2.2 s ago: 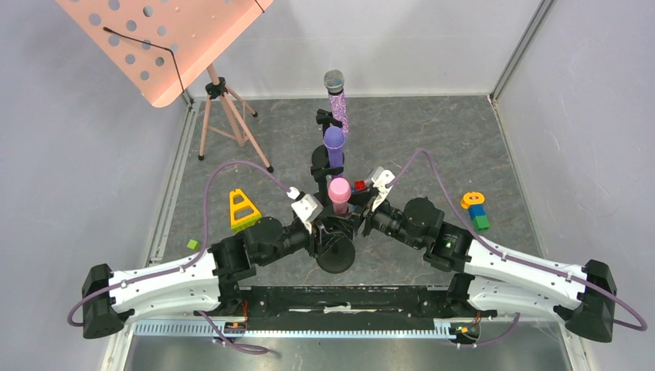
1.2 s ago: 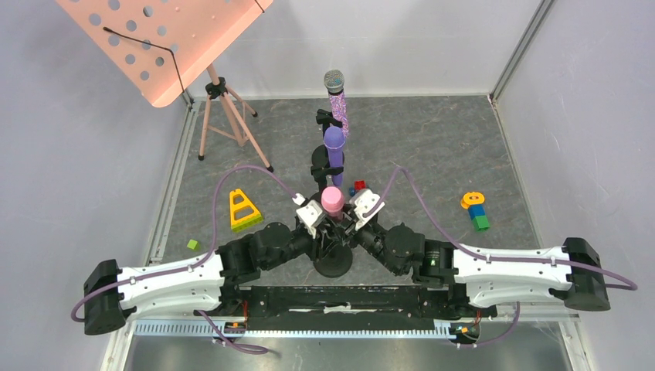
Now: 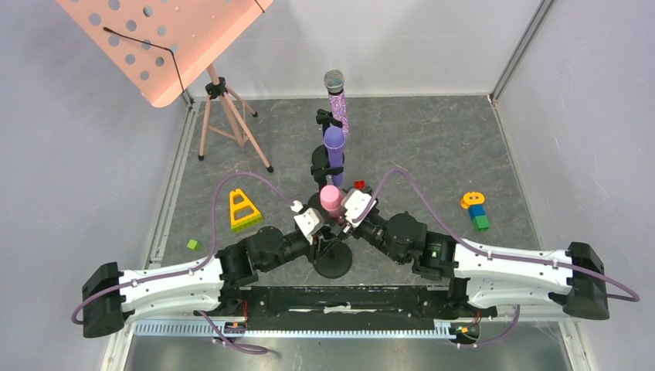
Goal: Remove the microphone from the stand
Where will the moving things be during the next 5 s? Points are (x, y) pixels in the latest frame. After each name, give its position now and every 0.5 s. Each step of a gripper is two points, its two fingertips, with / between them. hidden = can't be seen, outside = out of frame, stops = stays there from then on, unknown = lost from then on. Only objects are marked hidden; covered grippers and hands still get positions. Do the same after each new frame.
pink microphone: (335, 205) (335, 203) (335, 200) (334, 197) (334, 196) (334, 195) (334, 195) (334, 195) (339, 192) (351, 186) (378, 175)
robot's right gripper: (324, 212)/(342, 189) (324, 211)/(332, 200) (327, 206)/(336, 196) (325, 205)/(334, 195) (326, 204)/(335, 194) (325, 206)/(333, 196) (325, 206)/(333, 196) (325, 206)/(334, 196) (327, 204)/(336, 194) (331, 194)/(341, 184) (361, 174)/(373, 167)

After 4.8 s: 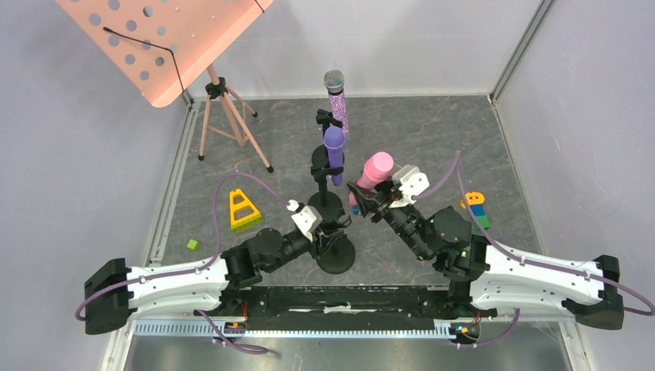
pink microphone: (369, 177) (397, 168) (412, 190) (427, 210) (439, 215) (445, 217) (446, 218) (444, 218) (439, 218) (435, 218) (433, 218)
robot's left gripper: (336, 222)/(342, 229) (325, 220)/(341, 240) (306, 214)/(325, 237) (301, 218)/(322, 238) (302, 218)/(323, 239) (302, 219)/(323, 239) (302, 219)/(324, 239) (292, 218)/(315, 234) (279, 222)/(303, 232) (277, 224)/(302, 234) (276, 226)/(301, 235)
robot's right gripper: (348, 180)/(359, 172) (386, 173)/(398, 169) (408, 192)/(419, 189) (419, 215)/(428, 214) (436, 220)/(446, 220) (442, 219)/(453, 219) (441, 219)/(456, 219) (430, 187)/(452, 187) (404, 207)/(423, 202) (377, 233)/(395, 222) (349, 258)/(364, 240)

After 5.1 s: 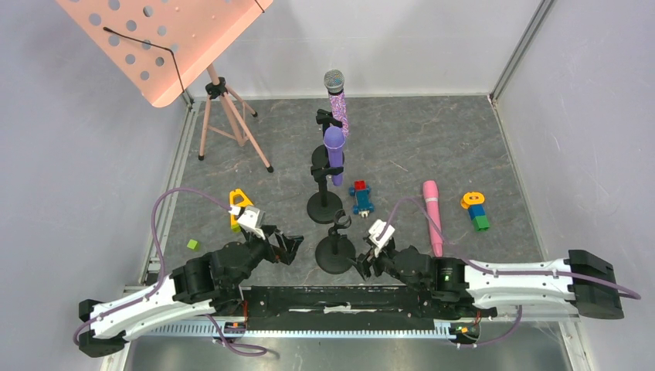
black mic stand with ring clip: (336, 244) (336, 244) (337, 243) (346, 239) (375, 226) (400, 204) (405, 186) stops
robot's left gripper: (276, 226)/(301, 235) (277, 226)/(302, 236) (278, 228)/(304, 237) (279, 227)/(305, 237) (286, 227)/(311, 238) (287, 228)/(312, 238) (292, 222)/(318, 234) (298, 191)/(322, 200) (312, 172)/(334, 186) (321, 172)/(331, 179) (317, 181)/(326, 188)
robot's right gripper: (348, 257)/(362, 239) (332, 243)/(345, 226) (326, 240)/(334, 229) (339, 237)/(343, 232) (372, 218)/(378, 215) (396, 195)/(403, 193) (398, 174)/(408, 172) (388, 182)/(409, 175) (387, 197)/(409, 189) (386, 207)/(407, 199) (385, 216)/(404, 205)

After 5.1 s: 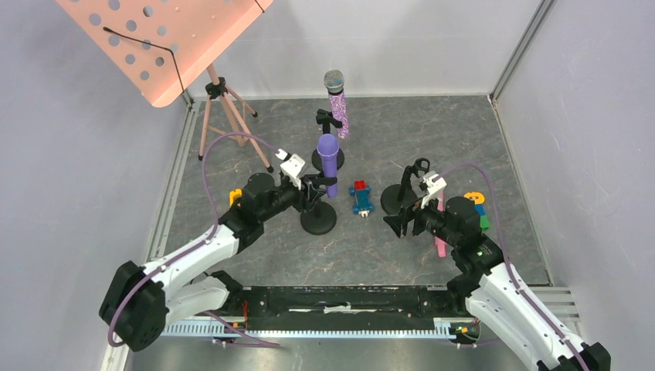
plain purple microphone: (329, 164) (319, 187) (316, 196) (323, 205) (321, 207) (322, 207) (326, 202) (335, 204) (326, 206) stops
black mic stand with spring clamp: (318, 206) (315, 229) (314, 236) (312, 240) stops
robot's left gripper: (316, 182)/(325, 190) (311, 203)/(319, 211) (309, 210)/(316, 219) (308, 213)/(320, 227) (306, 212)/(317, 227) (302, 209)/(315, 224) (299, 206)/(313, 221) (310, 206)/(323, 224) (313, 208)/(323, 225) (305, 213)/(317, 229) (310, 220)/(318, 231)
robot's right gripper: (384, 217)/(403, 205) (377, 223)/(390, 207) (374, 220)/(386, 204) (360, 230)/(370, 212) (334, 237)/(344, 215) (312, 224)/(328, 203) (315, 207)/(324, 197) (323, 209)/(331, 199) (316, 217)/(326, 202) stops

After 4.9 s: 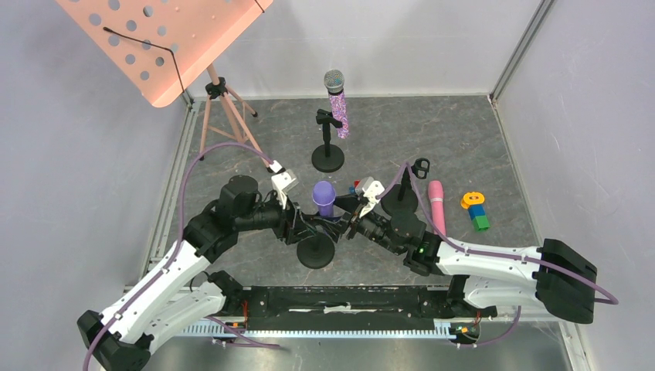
plain purple microphone: (324, 206) (326, 206) (326, 207) (327, 208) (336, 205) (341, 206) (344, 208) (344, 206) (341, 205) stops
black mic stand with spring clamp: (316, 242) (316, 242) (316, 242) (317, 242) (325, 243) stops
robot's left gripper: (307, 218)/(317, 231) (312, 219)/(322, 233) (314, 220)/(322, 230) (316, 221)/(324, 231) (324, 218)/(331, 229) (324, 219)/(332, 229) (324, 221)/(333, 240) (315, 216)/(327, 236) (316, 210)/(328, 235) (318, 208)/(330, 235) (319, 214)/(328, 236)
robot's right gripper: (315, 216)/(328, 199) (315, 217)/(329, 199) (317, 215)/(332, 197) (314, 216)/(329, 198) (321, 211)/(330, 200) (327, 210)/(336, 199) (331, 211)/(338, 201) (332, 209)/(339, 199) (328, 210)/(336, 200) stops

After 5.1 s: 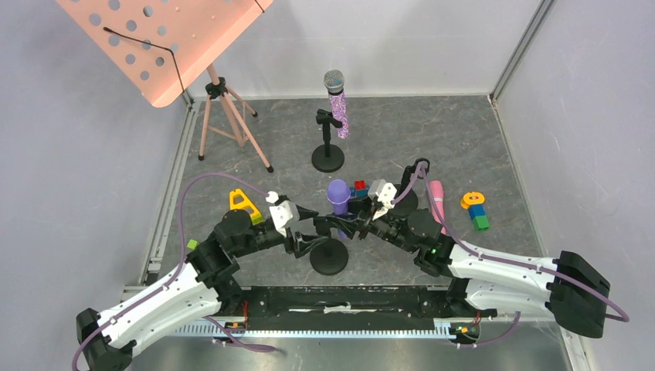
plain purple microphone: (339, 208) (338, 209) (337, 211) (337, 210) (343, 209) (354, 202) (352, 207) (351, 213) (367, 220) (398, 220) (410, 221)
robot's left gripper: (319, 214)/(328, 236) (322, 217)/(329, 236) (318, 222)/(324, 237) (320, 224)/(323, 232) (320, 221)/(324, 230) (317, 218)/(322, 227) (317, 215)/(324, 230) (310, 207)/(326, 235) (293, 199)/(314, 225) (285, 196)/(307, 220) (289, 199)/(310, 223)
robot's right gripper: (327, 213)/(334, 202) (326, 214)/(333, 203) (324, 218)/(330, 207) (326, 216)/(332, 205) (330, 214)/(337, 204) (338, 207)/(346, 199) (337, 213)/(345, 205) (342, 215)/(350, 206) (351, 227)/(358, 217) (404, 209)/(414, 204) (423, 214)/(436, 212)

